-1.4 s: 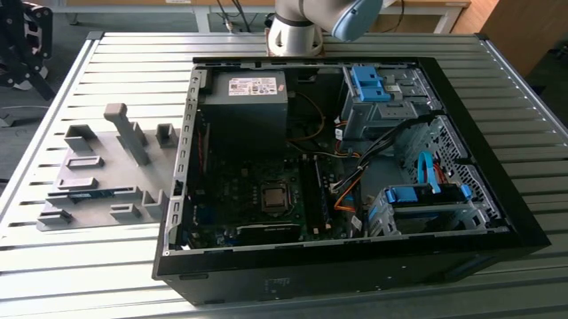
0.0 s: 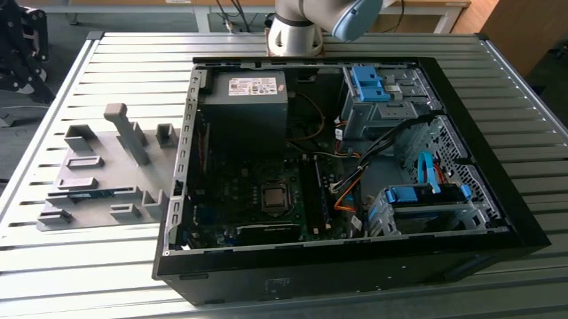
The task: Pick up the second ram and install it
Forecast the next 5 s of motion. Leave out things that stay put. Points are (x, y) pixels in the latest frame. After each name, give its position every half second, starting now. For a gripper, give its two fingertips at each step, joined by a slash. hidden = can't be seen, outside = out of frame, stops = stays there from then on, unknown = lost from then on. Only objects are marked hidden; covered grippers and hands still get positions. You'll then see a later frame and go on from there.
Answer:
gripper: (48, 109)/(48, 109) (49, 112)/(49, 113) (51, 115)/(51, 116) (51, 117)/(51, 118) (51, 117)/(51, 118) (51, 117)/(51, 118) (51, 117)/(51, 118) (51, 118)/(51, 118) (51, 119)/(51, 119) (52, 121)/(51, 121) (54, 124)/(54, 125)

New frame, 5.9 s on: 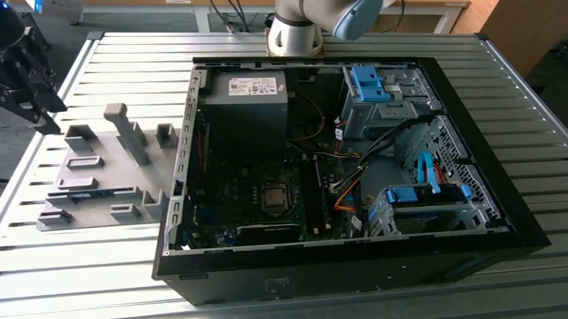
gripper: (61, 121)/(56, 138) (65, 121)/(58, 143) (66, 125)/(58, 146) (66, 125)/(58, 146) (66, 125)/(58, 146) (64, 125)/(56, 146) (64, 127)/(56, 148) stops

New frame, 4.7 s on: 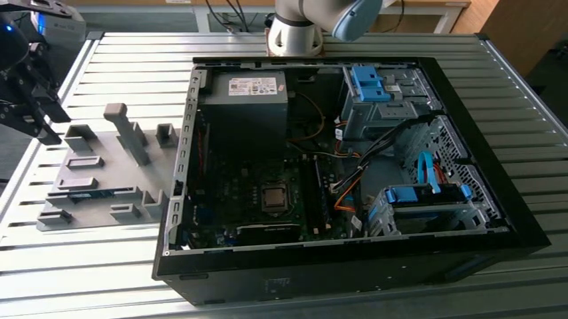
gripper: (65, 129)/(57, 150) (66, 132)/(58, 153) (69, 136)/(60, 157) (71, 142)/(62, 162) (73, 154)/(65, 175) (73, 155)/(65, 176) (75, 157)/(67, 178) (77, 162)/(69, 183) (79, 167)/(72, 188) (82, 173)/(76, 189) (85, 176)/(79, 192)

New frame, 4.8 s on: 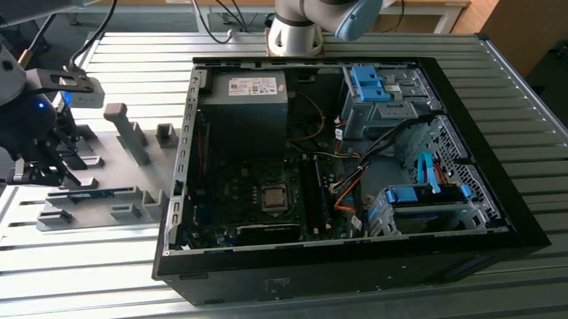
gripper: (84, 174)/(78, 191) (86, 177)/(80, 193) (86, 177)/(81, 193) (86, 177)/(81, 193) (86, 178)/(81, 194) (87, 180)/(81, 196) (89, 183)/(83, 199) (91, 186)/(85, 202) (92, 189)/(87, 204) stops

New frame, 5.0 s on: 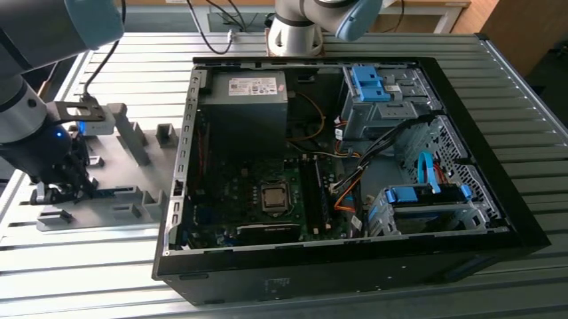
green RAM stick: (93, 194) (93, 194) (93, 194) (93, 194) (93, 194) (93, 194) (89, 190) (85, 187) (82, 183) (77, 178) (72, 172)
gripper: (93, 193)/(90, 203) (93, 195)/(91, 201) (92, 197)/(91, 199) (92, 197)/(91, 199) (92, 197)/(91, 199) (92, 197)/(91, 199) (90, 195)/(89, 197) (86, 191)/(85, 193) (81, 186)/(80, 189) (74, 181)/(74, 183) (68, 175)/(67, 177)

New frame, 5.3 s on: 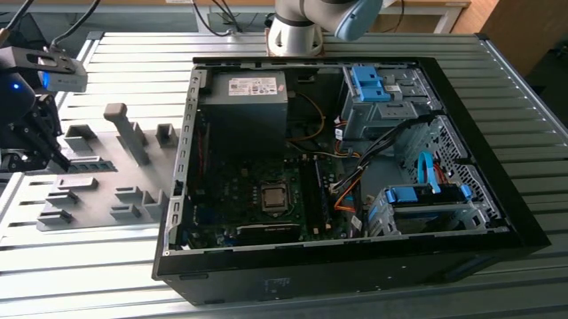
green RAM stick: (69, 168) (69, 168) (68, 167) (68, 166) (65, 164) (63, 162) (60, 159) (57, 156) (54, 153) (51, 149) (48, 146)
gripper: (66, 173)/(65, 175) (66, 173)/(65, 175) (65, 172)/(64, 175) (64, 171)/(63, 173) (61, 169)/(60, 171) (59, 167)/(58, 169) (56, 164)/(55, 167) (53, 161)/(52, 164) (50, 158)/(49, 160) (47, 155)/(45, 157) (43, 152)/(42, 154)

